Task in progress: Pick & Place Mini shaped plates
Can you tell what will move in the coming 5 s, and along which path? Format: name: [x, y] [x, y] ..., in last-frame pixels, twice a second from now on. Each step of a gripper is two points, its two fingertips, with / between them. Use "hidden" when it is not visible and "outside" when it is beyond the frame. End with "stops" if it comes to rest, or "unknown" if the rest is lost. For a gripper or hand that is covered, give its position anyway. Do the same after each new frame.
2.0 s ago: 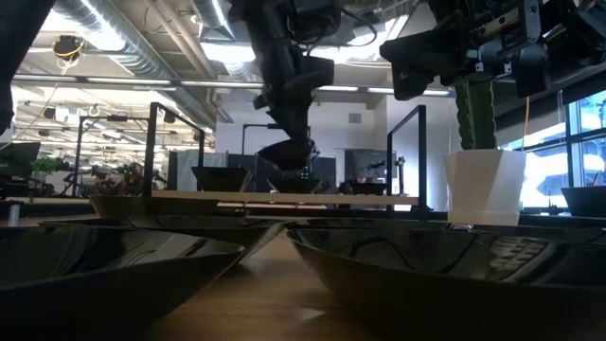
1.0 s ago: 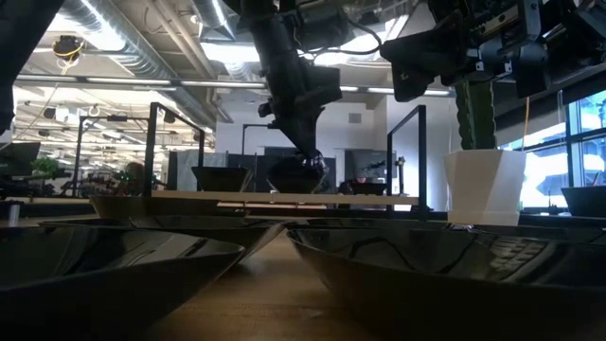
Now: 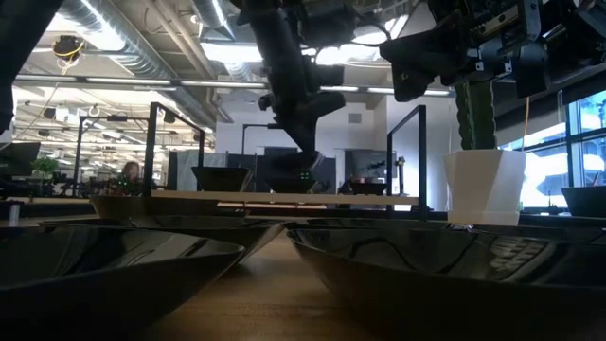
mini black shaped plate: [294, 168] [285, 170] [286, 181] [286, 183] [286, 183] [286, 183] [283, 183] stops
robot's left gripper: [310, 154]/[310, 154] [301, 164]/[301, 164] [308, 168]/[310, 169] [316, 147]/[324, 151] [311, 160]/[315, 163] [316, 153]/[319, 156] [315, 182]/[315, 182] [317, 168]/[317, 168] [287, 149]/[287, 149] [268, 168]/[268, 168] [272, 173]/[273, 173]

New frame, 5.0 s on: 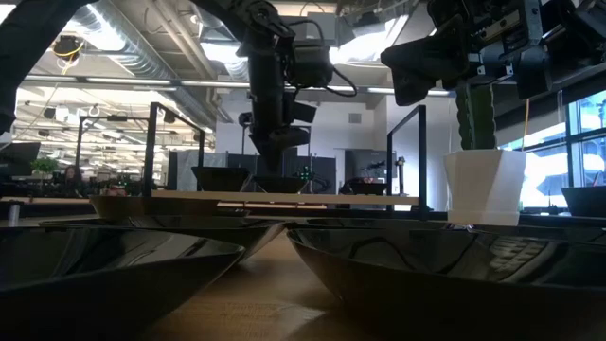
robot's left gripper: [272, 173]/[273, 173] [275, 176]/[275, 176] [278, 181]/[278, 181] [281, 182]/[281, 182] [295, 182]/[295, 182] [296, 174]/[296, 174] [309, 73]/[309, 73] outside [197, 62]/[197, 62] [190, 71]/[190, 71] [205, 50]/[205, 50]

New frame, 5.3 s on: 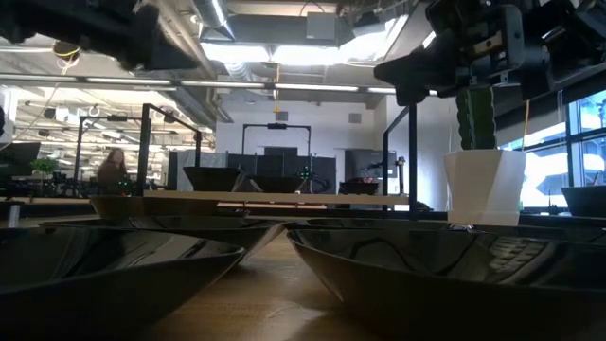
mini black shaped plate: [276, 183] [280, 183] [283, 183] [285, 183] [285, 183] [285, 183] [289, 183] stops
mini black shaped plate: [276, 186] [279, 186] [282, 186] [284, 186] [284, 186] [284, 186] [289, 186] stops
wooden tray with black handles: [276, 188] [279, 188] [281, 188] [282, 188] [282, 188] [282, 188] [287, 188] stops
robot's left gripper: [196, 66]/[196, 66] [162, 95]/[162, 95] [170, 75]/[170, 75] [149, 55]/[149, 55] [147, 73]/[147, 73] [144, 115]/[144, 115] [158, 124]/[159, 124] [149, 91]/[149, 91] outside outside outside
robot's right gripper: [376, 70]/[373, 72] [368, 110]/[367, 111] [375, 75]/[373, 76] [389, 85]/[388, 85] [388, 88]/[387, 89] [386, 83]/[385, 84] [386, 82]/[385, 82] [389, 81]/[387, 82] [409, 60]/[405, 61] [480, 72]/[474, 76] [522, 140]/[513, 144]

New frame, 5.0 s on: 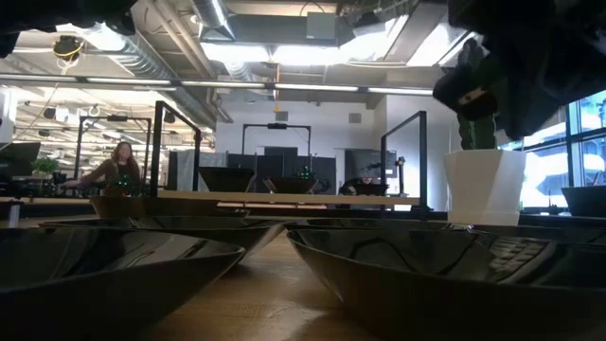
robot's right gripper: [521, 135]/[513, 138] outside/[569, 177] outside/[581, 198] [510, 186]/[473, 186] [506, 228]/[472, 225] [500, 254]/[466, 248] [441, 241]/[435, 238] [423, 225]/[414, 219] [433, 184]/[415, 182] [468, 181]/[443, 180] [478, 182]/[451, 181]

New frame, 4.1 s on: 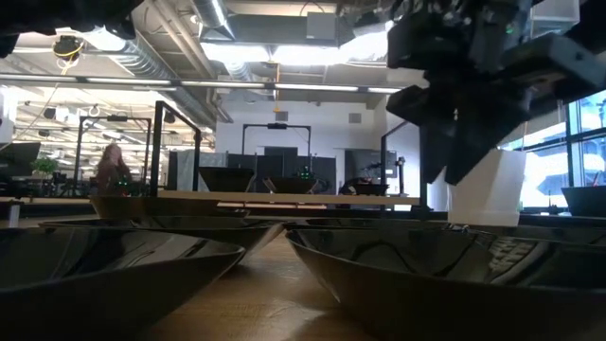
robot's left gripper: outside outside outside outside outside outside [166, 2]/[166, 2] [166, 4]/[166, 4] stops
robot's right gripper: [444, 184]/[424, 182] [468, 182]/[443, 181] [484, 182]/[455, 181] [486, 182]/[457, 181] [484, 180]/[456, 180] [474, 181]/[448, 179] [476, 191]/[450, 188] [455, 232]/[437, 220] [451, 226]/[432, 213] [448, 230]/[430, 217] [447, 243]/[438, 236]

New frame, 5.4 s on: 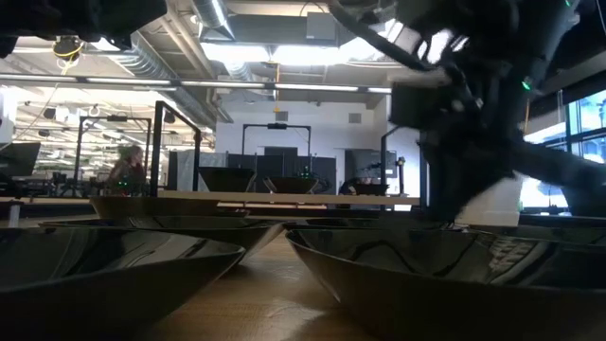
mini black square dish: [415, 223] [347, 131] [358, 158] [362, 164] [365, 169] [364, 170] [364, 170] [366, 174] [368, 177] [368, 179] [368, 184]
robot's right gripper: [431, 224]/[429, 223] [351, 135]/[351, 135] [357, 158]/[357, 158] [359, 164]/[359, 164] [362, 169]/[362, 169] [362, 170]/[362, 169] [360, 171]/[360, 170] [361, 173]/[360, 173] [366, 175]/[366, 175] [367, 176]/[366, 174] [371, 178]/[370, 174]

